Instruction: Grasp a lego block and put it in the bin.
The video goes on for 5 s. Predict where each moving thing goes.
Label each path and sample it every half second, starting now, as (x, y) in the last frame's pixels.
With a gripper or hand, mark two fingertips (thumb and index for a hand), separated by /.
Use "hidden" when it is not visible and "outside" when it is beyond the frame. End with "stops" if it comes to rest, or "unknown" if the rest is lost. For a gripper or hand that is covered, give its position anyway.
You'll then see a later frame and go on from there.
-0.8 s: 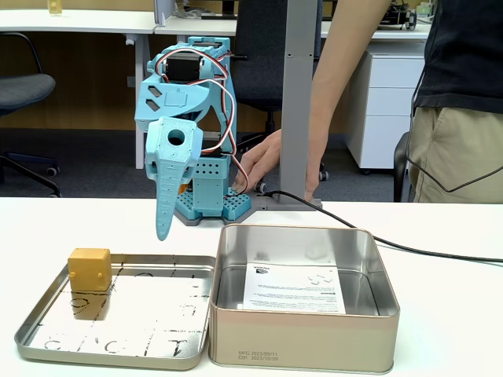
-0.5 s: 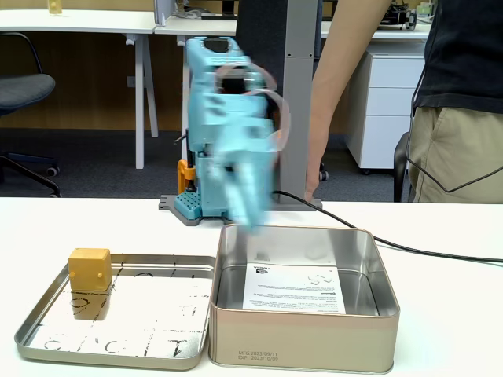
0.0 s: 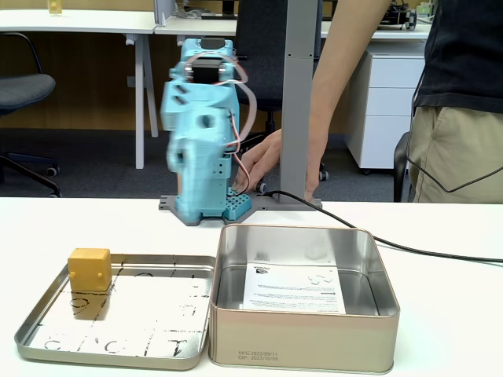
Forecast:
yellow lego block: (90, 269) (90, 269) (90, 269) (90, 269) (90, 269) (90, 269) (90, 270) (86, 259) (118, 234) (177, 206) (294, 217)
gripper: (194, 218)/(194, 218) (114, 220)/(115, 221) (115, 230)/(116, 231) (99, 245)/(126, 245) (93, 267)/(121, 263) (86, 290)/(115, 284) (85, 303)/(114, 295) (86, 298)/(94, 296) (101, 255)/(108, 255) (195, 230)/(197, 232) (336, 219)/(330, 221)

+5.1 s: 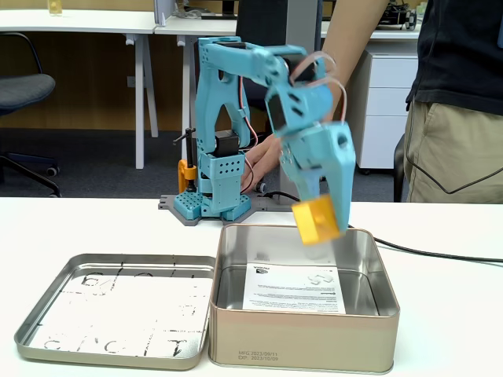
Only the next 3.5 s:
yellow lego block: (317, 219) (296, 273) (290, 291) stops
human hand: (308, 201)/(237, 191) (308, 201)/(237, 191) (308, 201)/(237, 191) (308, 201)/(237, 191) (308, 201)/(237, 191) (321, 191)/(260, 182) (371, 149)/(351, 145) outside
gripper: (354, 228)/(347, 230) (328, 296)/(321, 294) (320, 305)/(306, 297) (283, 230)/(275, 247) (121, 314)/(122, 314) (133, 317)/(134, 317) (149, 312)/(149, 312) (143, 292)/(143, 292)

